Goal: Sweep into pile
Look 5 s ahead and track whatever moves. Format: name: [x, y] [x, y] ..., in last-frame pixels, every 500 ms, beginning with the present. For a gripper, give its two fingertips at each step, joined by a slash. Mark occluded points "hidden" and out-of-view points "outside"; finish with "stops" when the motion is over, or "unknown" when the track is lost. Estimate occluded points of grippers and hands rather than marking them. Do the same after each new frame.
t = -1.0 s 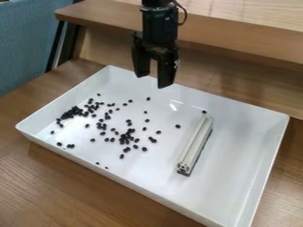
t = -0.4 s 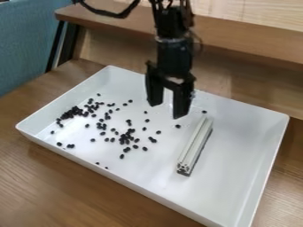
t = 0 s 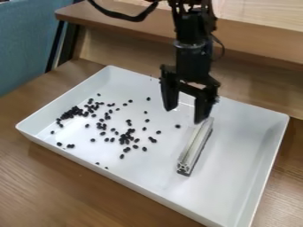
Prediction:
silver aluminum bar: [196, 145] [196, 145] [196, 145] [195, 145] [187, 148] [171, 153] [155, 147] [144, 132] [115, 124] [102, 118] [99, 107]
black beans: [105, 124] [105, 124] [105, 124] [105, 124] [105, 124] [105, 124] [105, 124] [101, 121] [91, 119] [87, 116] [86, 113]
black robot gripper: [170, 109]/[200, 123] [173, 121]/[204, 134] [174, 137]/[206, 149] [183, 146]/[204, 155] [177, 150]/[193, 159] [161, 153]/[175, 163] [144, 147]/[159, 158] [134, 132]/[145, 142] [103, 123]/[116, 133] [91, 117]/[104, 127] [90, 107]/[102, 116]

